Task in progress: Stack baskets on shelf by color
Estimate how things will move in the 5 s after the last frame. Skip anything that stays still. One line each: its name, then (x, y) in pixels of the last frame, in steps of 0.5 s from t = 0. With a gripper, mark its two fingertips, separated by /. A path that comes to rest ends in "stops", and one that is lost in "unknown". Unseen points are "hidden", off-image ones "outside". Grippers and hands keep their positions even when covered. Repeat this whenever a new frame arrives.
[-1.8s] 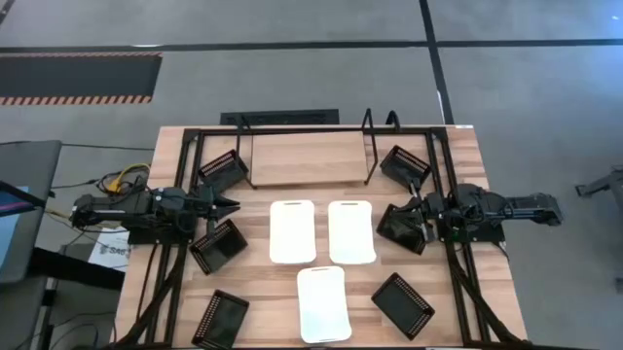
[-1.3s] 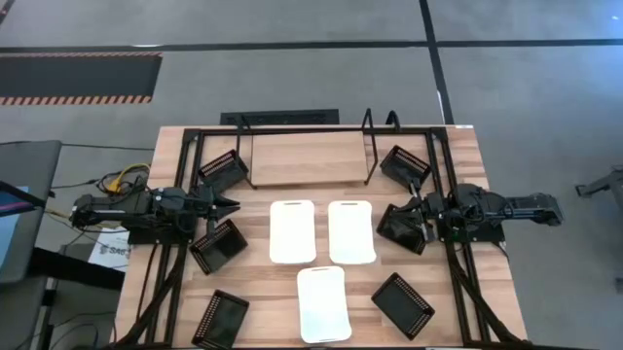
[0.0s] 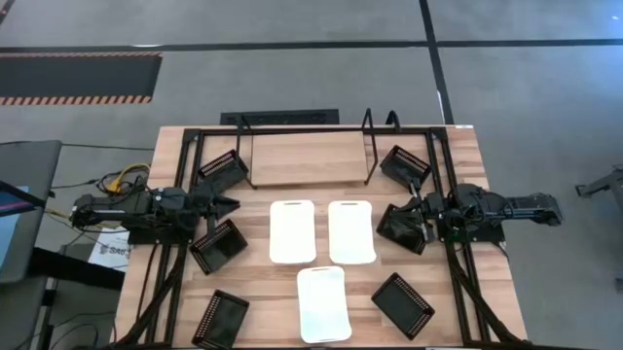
black plastic basket: (405, 168) (405, 168) (405, 168) (405, 168) (405, 168) (405, 168) (405, 168) (405, 168) (405, 168) (403, 168) (406, 153)
robot's left gripper: (241, 203)/(241, 205) (238, 188)/(239, 190) (237, 182)/(237, 184) stops
robot's right gripper: (391, 216)/(390, 214) (390, 211)/(390, 210) (410, 177)/(409, 176) (408, 162)/(408, 161) (419, 166)/(424, 163) (409, 158)/(421, 151) (409, 159)/(420, 153) (406, 163)/(416, 157) (407, 162)/(416, 155) (412, 166)/(413, 165) (417, 150)/(417, 150)

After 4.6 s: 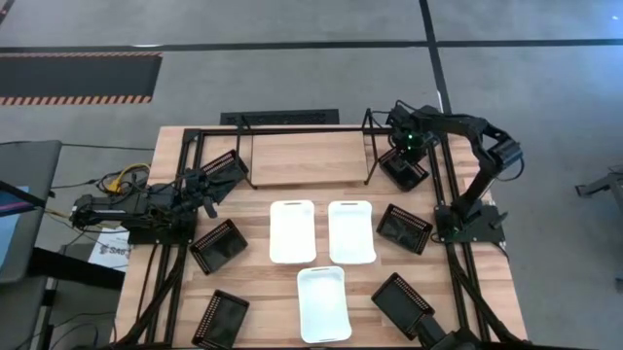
black plastic basket: (403, 168) (407, 149) (416, 96) (335, 133) (327, 154) (331, 154) (337, 154) stops
robot's right gripper: (412, 165)/(413, 165) (419, 142)/(419, 142) (420, 95)/(420, 95) (340, 127)/(341, 127) (332, 157)/(332, 156) (343, 154)/(343, 154) (349, 155)/(349, 155) (350, 156)/(351, 156) (350, 156)/(352, 156) (347, 153)/(353, 152) (319, 141)/(325, 138)

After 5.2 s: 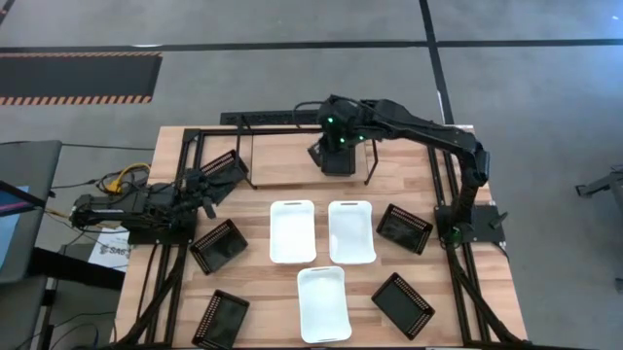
robot's left gripper: (235, 182)/(236, 184) (218, 164)/(218, 164) (205, 166)/(205, 166) (212, 186)/(217, 190) (206, 175)/(215, 181) (200, 159)/(210, 164) (203, 156)/(212, 161) (211, 158)/(219, 164) (216, 160)/(222, 164) (210, 166)/(210, 166) (203, 157)/(203, 157)
robot's right gripper: (317, 151)/(322, 147) (329, 164)/(333, 159) (338, 150)/(342, 144) (367, 146)/(369, 138) (374, 149)/(375, 141) (371, 160)/(371, 152) (370, 160)/(371, 152) (371, 168)/(372, 160) stops

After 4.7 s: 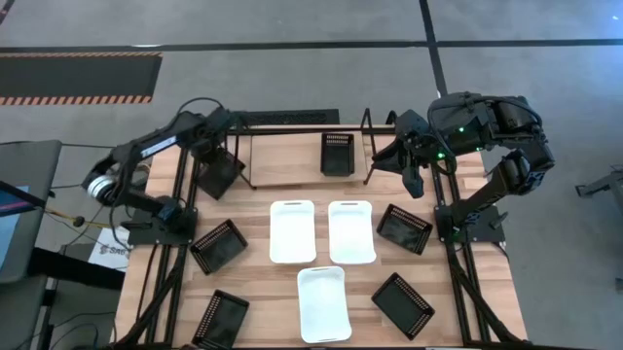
black plastic basket: (219, 173) (211, 168) (206, 143) (201, 118) (255, 117) (283, 142) (279, 161) (278, 159) stops
robot's left gripper: (208, 161)/(208, 161) (192, 158)/(192, 158) (179, 142)/(179, 142) (185, 115)/(185, 115) (253, 112)/(253, 112) (267, 140)/(267, 140) (264, 157)/(264, 157) (263, 154)/(263, 154) (263, 152)/(264, 153) (269, 141)/(276, 142) (253, 145)/(253, 145)

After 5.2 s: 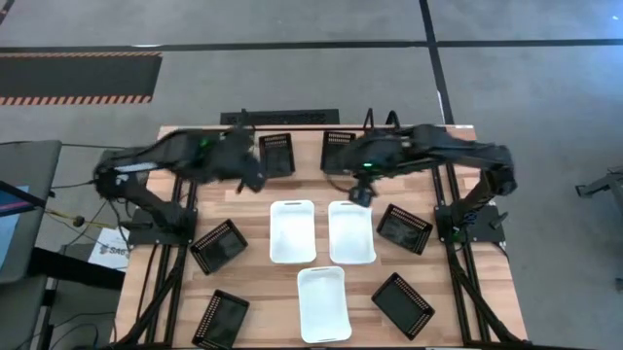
robot's left gripper: (249, 155)/(249, 155) (228, 178)/(228, 178) (219, 171)/(219, 171) (219, 170)/(219, 170) (234, 192)/(234, 192) (256, 186)/(256, 186) (232, 175)/(232, 175) (225, 177)/(225, 177) stops
robot's right gripper: (346, 170)/(346, 169) (326, 169)/(326, 169) (321, 162)/(321, 162) (328, 168)/(328, 168) (323, 167)/(323, 167) (354, 167)/(354, 167) (339, 178)/(339, 178) (323, 168)/(323, 168) (329, 159)/(329, 159) (343, 170)/(343, 170) (348, 171)/(348, 171)

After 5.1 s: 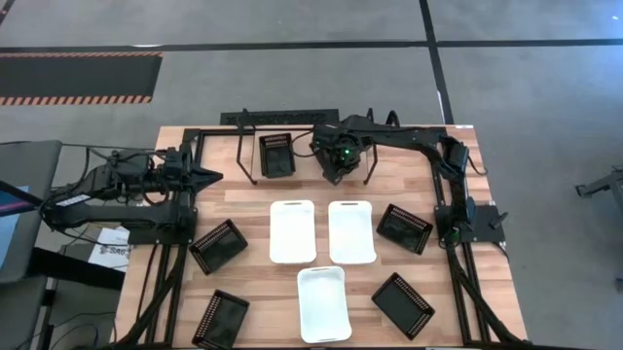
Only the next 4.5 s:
robot's left gripper: (224, 175)/(224, 175) (224, 174)/(224, 174) (224, 174)/(224, 174) (224, 173)/(224, 173) (224, 172)/(224, 172) (224, 172)/(224, 172) (224, 172)/(224, 172) (228, 178)/(228, 178) (238, 186)/(238, 186) (237, 186)/(237, 186)
robot's right gripper: (346, 169)/(346, 169) (316, 162)/(316, 162) (307, 166)/(307, 166) (313, 180)/(313, 180) (314, 170)/(314, 170) (319, 159)/(319, 159) (322, 154)/(322, 154) (316, 158)/(316, 158) (305, 165)/(305, 165) (296, 168)/(296, 168)

